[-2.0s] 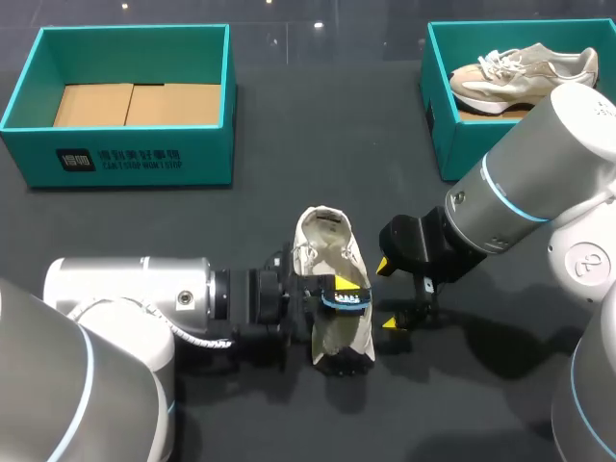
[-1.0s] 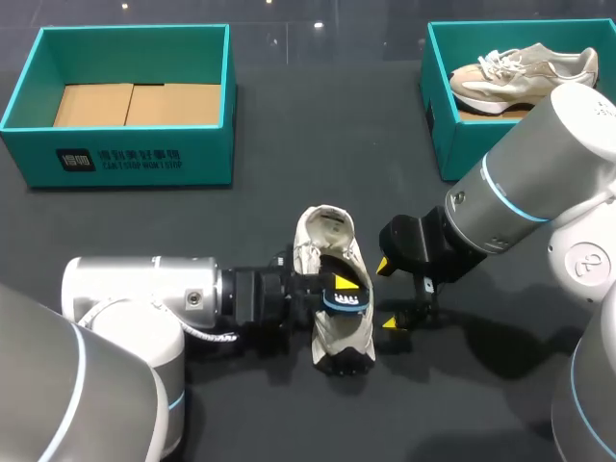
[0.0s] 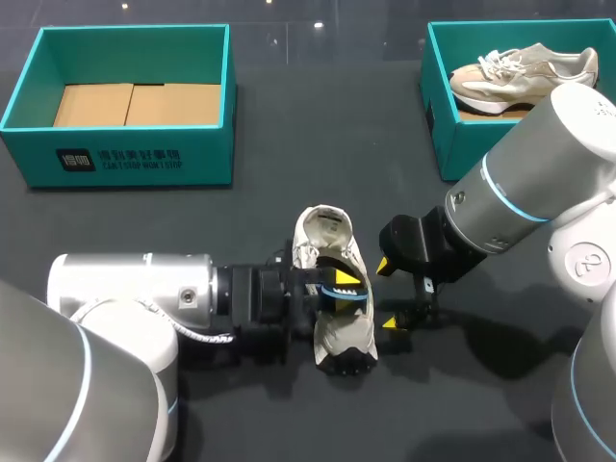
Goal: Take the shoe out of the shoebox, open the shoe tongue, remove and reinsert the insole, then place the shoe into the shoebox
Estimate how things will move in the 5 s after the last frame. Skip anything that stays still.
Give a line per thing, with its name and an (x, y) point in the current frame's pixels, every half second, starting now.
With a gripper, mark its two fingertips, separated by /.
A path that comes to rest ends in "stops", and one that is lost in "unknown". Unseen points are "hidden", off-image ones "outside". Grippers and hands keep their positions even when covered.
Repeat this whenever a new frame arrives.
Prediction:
robot's left gripper: (358, 285)/(358, 294) (356, 295)/(356, 299) (352, 291)/(352, 294) (354, 285)/(354, 288) (355, 285)/(354, 297) (353, 287)/(352, 300) (354, 294)/(354, 297) (355, 286)/(355, 289) (357, 280)/(357, 296) (347, 293)/(347, 300) (348, 292)/(348, 295)

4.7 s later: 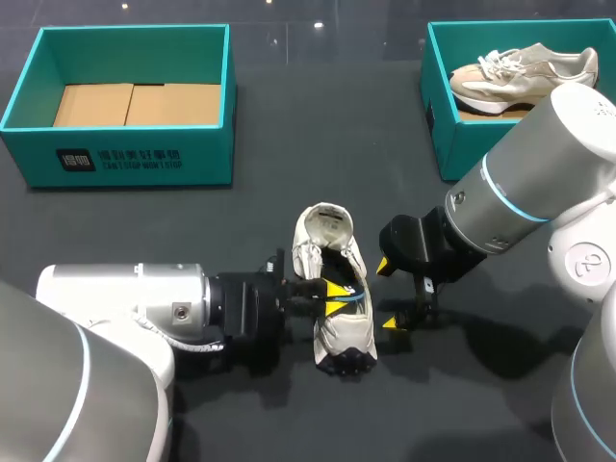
robot's left gripper: (347, 296)/(347, 299) (352, 290)/(352, 293) (353, 283)/(352, 299) (349, 287)/(347, 305) (329, 287)/(325, 302) (303, 276)/(297, 290) (271, 264)/(265, 272) (246, 251)/(246, 252) (249, 249)/(249, 249) (279, 237)/(279, 237) (309, 254)/(309, 254)
robot's right gripper: (387, 328)/(381, 280) (387, 328)/(381, 280) (387, 328)/(381, 280) (387, 328)/(381, 280) (397, 321)/(392, 274) (449, 312)/(440, 265) (474, 312)/(464, 264) (483, 308)/(476, 261) (512, 307)/(505, 258) (516, 312)/(509, 262) (517, 312)/(509, 262)

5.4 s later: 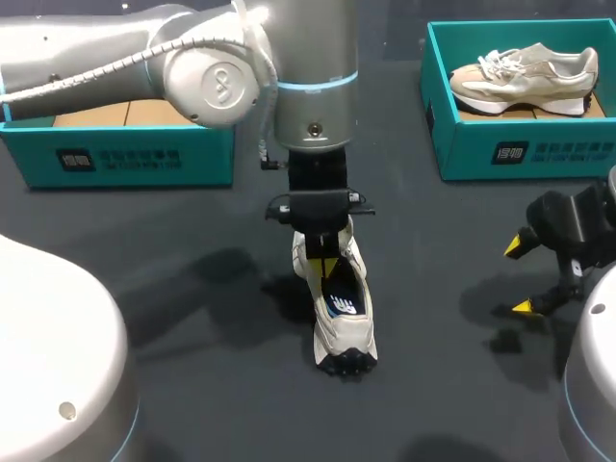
robot's left gripper: (322, 272)/(322, 272) (329, 291)/(329, 291) (326, 307)/(326, 307) (334, 310)/(334, 310) (337, 323)/(337, 323) (348, 317)/(348, 317) (349, 323)/(349, 323) (334, 322)/(334, 322) (345, 315)/(345, 315) (340, 286)/(340, 286) (336, 286)/(336, 286)

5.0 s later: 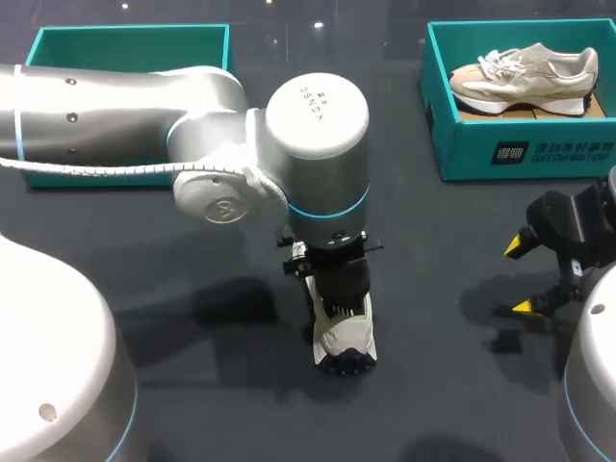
robot's left gripper: (336, 286)/(336, 286) (345, 278)/(321, 286) (362, 264)/(310, 277) (360, 257)/(307, 270) (350, 234)/(299, 247) (342, 198)/(291, 211) (334, 175)/(296, 184) (329, 188)/(307, 191) (337, 226)/(316, 228) (345, 244)/(326, 246) (345, 254)/(328, 256)

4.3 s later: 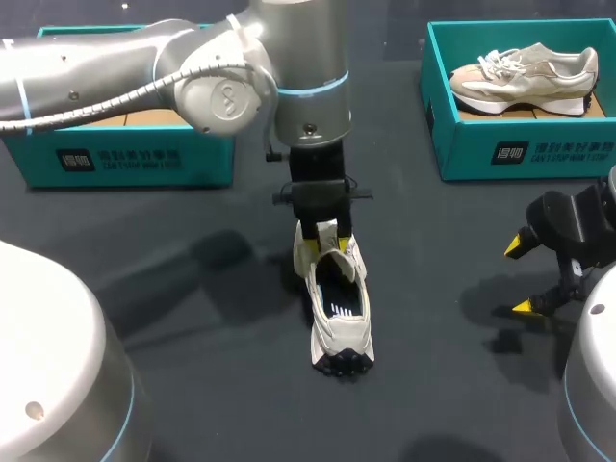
robot's left gripper: (337, 249)/(320, 250) (347, 233)/(328, 235) (345, 270)/(329, 271) (340, 283)/(324, 284) (347, 269)/(330, 271) (350, 250)/(299, 266) (351, 264)/(296, 288) (344, 268)/(300, 302) (351, 281)/(332, 329) (345, 288)/(341, 342) (345, 302)/(348, 353)

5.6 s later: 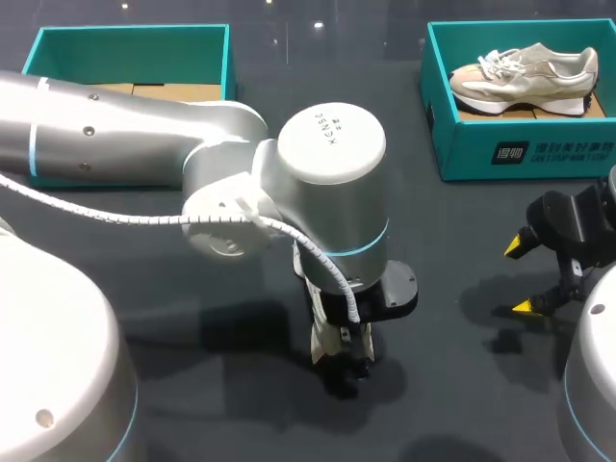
beige sneaker: (334, 291) (334, 289) (333, 288) (323, 255) (319, 214) (306, 174) (287, 135) (251, 92) (206, 53) (171, 27) (150, 12)
robot's left gripper: (350, 323)/(360, 374) (347, 335)/(356, 372) (344, 343)/(350, 369) (349, 346)/(350, 356) (334, 298)/(335, 307) (311, 237)/(311, 246) (305, 220)/(305, 229) (242, 155)/(241, 163) (217, 131)/(216, 140) (169, 86)/(167, 94) (104, 48)/(102, 54)

